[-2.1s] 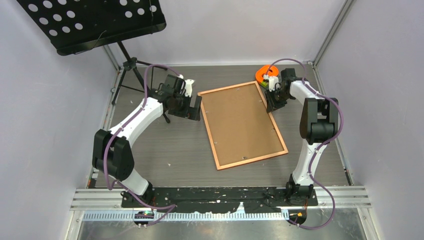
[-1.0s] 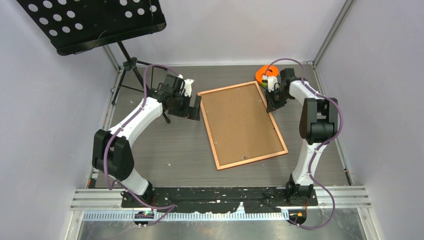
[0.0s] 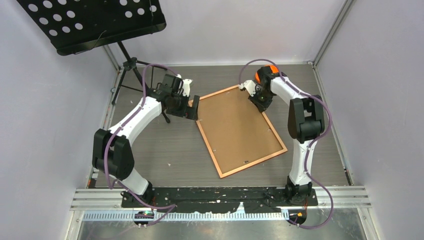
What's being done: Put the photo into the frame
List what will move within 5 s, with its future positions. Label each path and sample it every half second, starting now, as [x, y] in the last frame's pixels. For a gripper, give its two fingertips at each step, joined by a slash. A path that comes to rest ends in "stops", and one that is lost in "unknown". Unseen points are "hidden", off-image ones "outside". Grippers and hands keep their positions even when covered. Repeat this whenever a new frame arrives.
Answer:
wooden picture frame: [237, 128] [237, 128] [237, 128] [237, 128] [237, 128] [239, 129] [238, 134] [235, 137] stops
robot's left gripper: [180, 114]/[197, 118] [177, 114]/[194, 117] [177, 114]/[194, 117] [178, 115]/[195, 118] [178, 115]/[195, 118] [177, 115]/[194, 118] [175, 115]/[192, 119] [176, 114]/[193, 117] [183, 114]/[199, 118] [190, 114]/[203, 117] [192, 115]/[204, 117]
robot's right gripper: [260, 112]/[261, 110] [255, 111]/[255, 110] [259, 108]/[264, 103] [260, 112]/[266, 107] [261, 113]/[263, 111] [263, 110]/[264, 109] [253, 111]/[254, 109] [242, 111]/[243, 108] stops

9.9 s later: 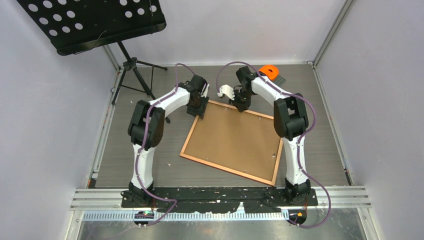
robot's left gripper: [196, 116]/[202, 117] [197, 116]/[201, 117] [197, 116]/[200, 116] [195, 117]/[201, 118] [191, 118]/[198, 119] [190, 123]/[195, 123] stops
robot's right gripper: [240, 111]/[240, 109] [240, 111]/[240, 109] [240, 111]/[240, 109] [240, 111]/[240, 109] [240, 111]/[240, 109] [235, 110]/[235, 108] [232, 111]/[233, 105] [235, 112]/[240, 103] [262, 114]/[272, 109] [276, 130]/[286, 128] [276, 132]/[279, 131]

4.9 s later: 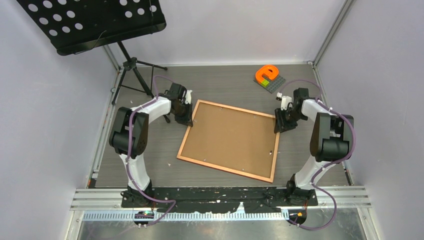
robot's right gripper: [275, 132]/[280, 131] [274, 120]/[276, 120] [266, 111]/[276, 111] [271, 128]/[283, 127] [272, 133]/[282, 131] [273, 134]/[282, 132] stops

